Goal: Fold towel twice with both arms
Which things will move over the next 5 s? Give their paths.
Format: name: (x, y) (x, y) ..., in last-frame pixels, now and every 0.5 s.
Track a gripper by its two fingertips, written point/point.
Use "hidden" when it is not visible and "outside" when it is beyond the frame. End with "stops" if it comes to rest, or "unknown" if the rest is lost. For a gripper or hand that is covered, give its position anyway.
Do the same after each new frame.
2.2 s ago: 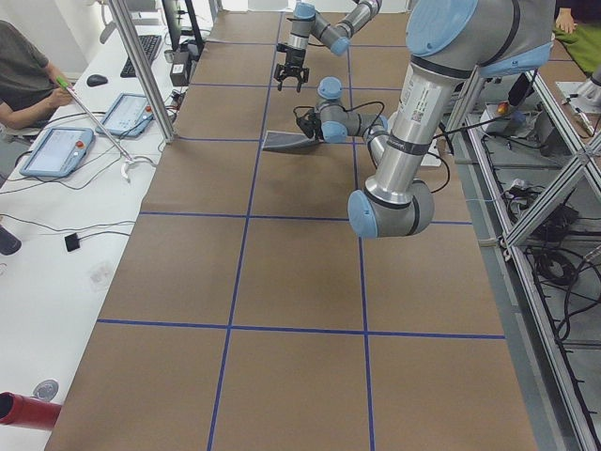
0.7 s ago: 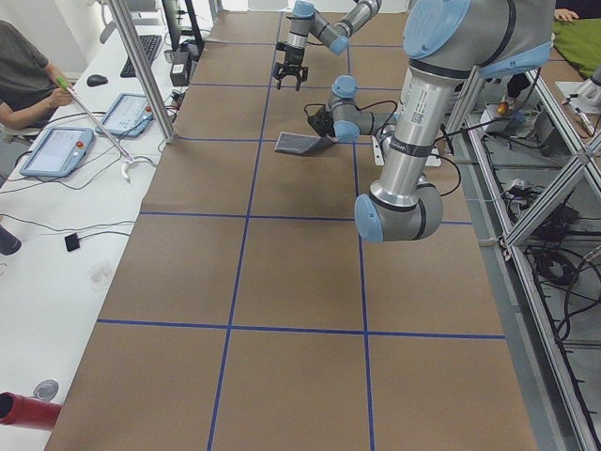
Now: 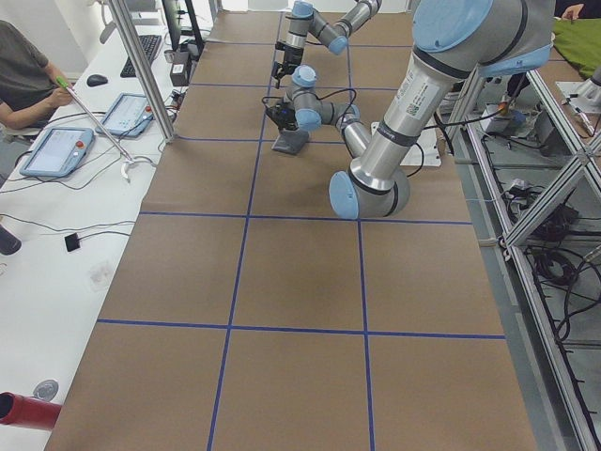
grey and pink towel: (291, 141) (286, 142) (280, 143) stops
robot's left gripper: (280, 129)/(280, 129) (266, 132)/(266, 132) (263, 128)/(263, 127) (262, 128)/(254, 120) (261, 125)/(245, 110) (258, 125)/(243, 110) stops
robot's right gripper: (278, 90)/(296, 91) (278, 91)/(295, 92) (278, 92)/(295, 93) (277, 92)/(295, 93) (266, 100)/(284, 102) (262, 114)/(278, 116) (266, 125)/(278, 127) (262, 129)/(274, 130) stops

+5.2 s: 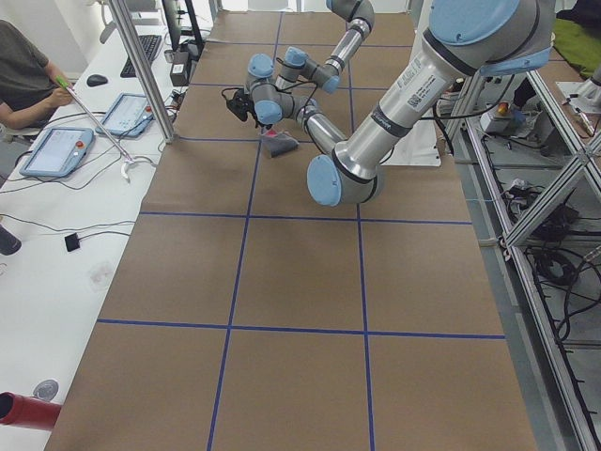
robot's right gripper: (268, 130)/(268, 130) (271, 126)/(271, 126) (279, 123)/(279, 123) (285, 126)/(285, 126) (277, 123)/(277, 123) (276, 125)/(276, 125) (276, 122)/(285, 122) (279, 125)/(295, 125) (277, 130)/(291, 130) (279, 133)/(291, 132) (283, 134)/(286, 134)

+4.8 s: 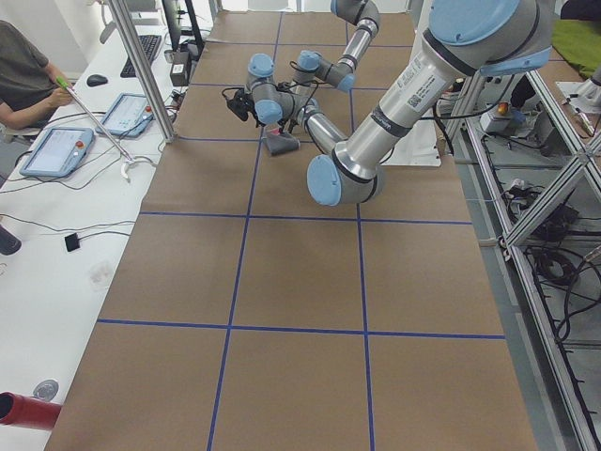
robot's left gripper: (257, 126)/(241, 111) (257, 126)/(240, 111) (257, 126)/(240, 111) (257, 125)/(241, 110) (257, 125)/(241, 110) (258, 126)/(241, 111) (258, 127)/(242, 112) (264, 137)/(251, 119) (268, 181)/(264, 160) (264, 240)/(270, 219) (265, 294)/(276, 269)
robot's right gripper: (280, 133)/(290, 133) (285, 134)/(285, 134) (281, 127)/(281, 127) (277, 123)/(277, 123) (276, 123)/(276, 123) (266, 120)/(276, 120) (259, 114)/(275, 115) (257, 98)/(272, 96) (262, 70)/(271, 66) (272, 45)/(276, 38) (283, 28)/(282, 20)

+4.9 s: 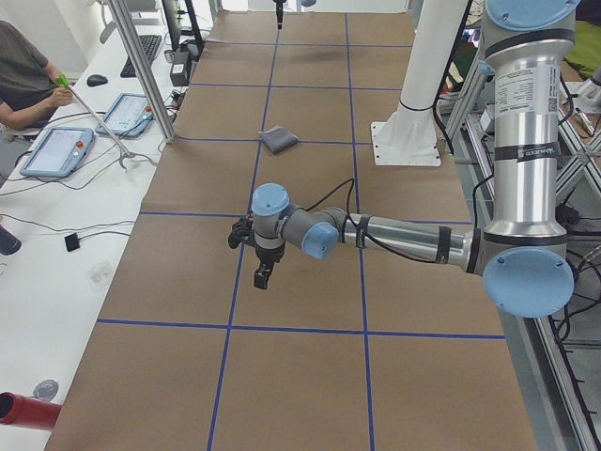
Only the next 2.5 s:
robot's left gripper: (264, 285)/(276, 261) (268, 301)/(276, 270) (268, 301)/(275, 270) (275, 310)/(281, 277) (285, 327)/(287, 293) (281, 332)/(283, 298)
robot's right gripper: (281, 31)/(281, 23) (286, 25)/(285, 17) (295, 23)/(294, 16) (300, 22)/(299, 14) stops

